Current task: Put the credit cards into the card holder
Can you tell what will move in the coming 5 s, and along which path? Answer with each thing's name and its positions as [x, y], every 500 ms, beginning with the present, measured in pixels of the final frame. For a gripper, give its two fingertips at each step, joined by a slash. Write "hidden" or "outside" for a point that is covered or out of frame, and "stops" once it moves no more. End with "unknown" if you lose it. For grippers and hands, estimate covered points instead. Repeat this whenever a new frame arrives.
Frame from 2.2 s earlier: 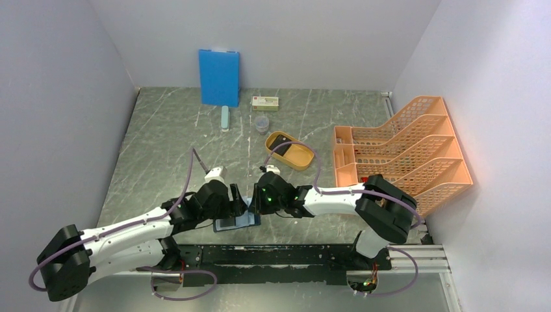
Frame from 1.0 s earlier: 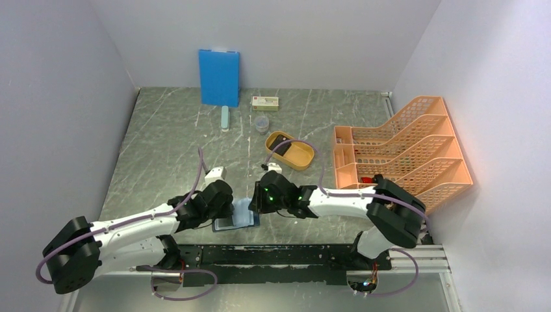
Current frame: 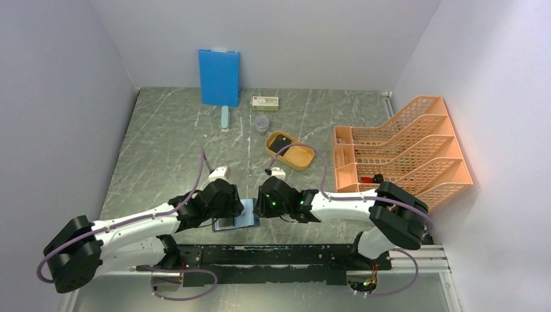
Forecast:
robot's left gripper: [231, 208]/[243, 207] [237, 207]/[248, 207] [242, 203]/[244, 203] [236, 204]/[244, 204] [237, 202]/[249, 202] [240, 205]/[250, 206] [245, 202]/[245, 202] [244, 205]/[244, 205] [243, 208]/[243, 208] stops
robot's right gripper: [254, 210]/[259, 210] [256, 210]/[262, 210] [257, 208]/[262, 208] [260, 210]/[265, 209] [260, 208]/[265, 208] [264, 209]/[270, 208] [265, 209]/[271, 208] [256, 209]/[261, 209] [249, 205]/[254, 205] stops

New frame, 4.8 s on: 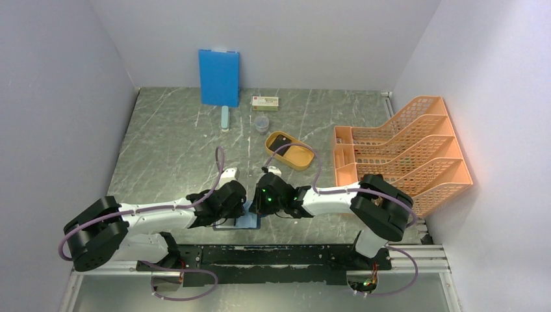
blue card holder: [237, 215] [235, 216] [234, 217] [234, 218] [233, 218] [233, 219] [241, 218] [248, 212] [254, 206] stops
robot's left gripper: [243, 209]/[243, 209] [242, 209]/[242, 209] [237, 209]/[244, 209] [234, 203]/[244, 202] [230, 203]/[239, 202] [225, 212]/[232, 212] [226, 212]/[230, 211] [235, 197]/[236, 197] [237, 195]/[239, 194] [227, 190]/[237, 188] [218, 193]/[230, 192]
robot's right gripper: [250, 209]/[253, 209] [246, 209]/[249, 209] [247, 211]/[247, 211] [245, 211]/[245, 211] [233, 210]/[233, 210] [246, 213]/[246, 213] [257, 213]/[257, 213] [267, 197]/[267, 197] [269, 200]/[269, 200] [267, 189]/[276, 190] [278, 135]/[289, 139]

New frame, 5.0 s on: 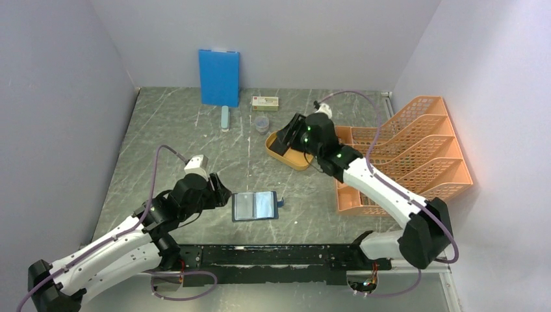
black credit card: [281, 145] [281, 145] [281, 145] [281, 145] [281, 145] [281, 144] [281, 144] [281, 140] [277, 145] [266, 167] [267, 196]
robot's left gripper: [218, 193]/[230, 192] [216, 193]/[231, 192] [215, 195]/[230, 194] [214, 195]/[229, 194] [214, 195]/[229, 194] [215, 195]/[229, 194] [215, 196]/[229, 195] [214, 196]/[229, 195] [214, 196]/[228, 194] [219, 196]/[234, 196] [228, 202]/[241, 201]
robot's right gripper: [278, 134]/[289, 138] [277, 136]/[291, 146] [279, 141]/[290, 150] [280, 145]/[287, 151] [283, 147]/[286, 149] [285, 147]/[287, 149] [285, 144]/[285, 145] [287, 141]/[287, 141] [278, 139]/[278, 139] [272, 156]/[272, 156] [274, 201]/[274, 201]

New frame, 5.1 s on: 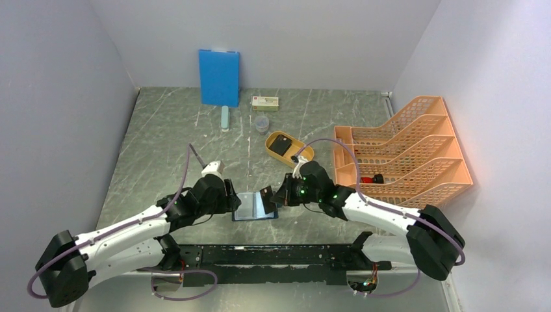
black credit card: [268, 200] [262, 201] [262, 205] [260, 206] stops
robot's left gripper: [228, 202]/[240, 202] [225, 204]/[232, 202] [223, 209]/[227, 208] stops
robot's right gripper: [272, 199]/[272, 199] [265, 200]/[265, 200] [265, 204]/[265, 204] stops

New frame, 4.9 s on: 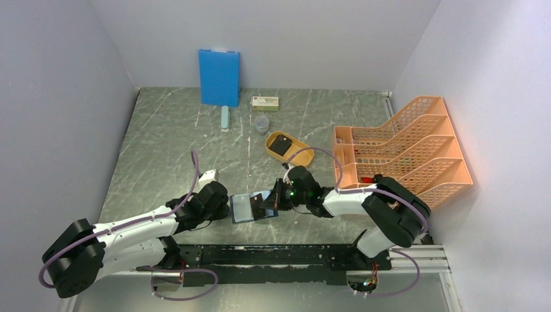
black credit card: [257, 207] [256, 206] [255, 205] [254, 204] [253, 207] [254, 208] [250, 209] [246, 209] stops
robot's right gripper: [261, 206]/[261, 206] [260, 206]/[260, 206] [258, 204]/[258, 204] [257, 203]/[257, 203] [253, 207]/[253, 207] [255, 206]/[258, 207] [253, 208]/[257, 209] [248, 209]/[252, 210] [243, 211]/[248, 211] [248, 206]/[253, 207] [248, 211]/[253, 211]

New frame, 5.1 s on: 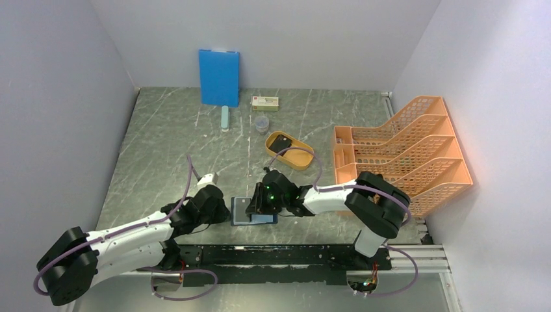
robot's left gripper: [228, 213]/[229, 213] [227, 213]/[229, 213] [217, 201]/[232, 199] [217, 199]/[233, 197] [216, 204]/[232, 202] stops
robot's right gripper: [246, 211]/[251, 212] [246, 211]/[251, 212] [268, 162]/[279, 164] [281, 143]/[293, 150] [280, 140]/[290, 148] [281, 145]/[288, 150] [282, 145]/[286, 148] [283, 145]/[290, 151] [285, 147]/[288, 149] stops

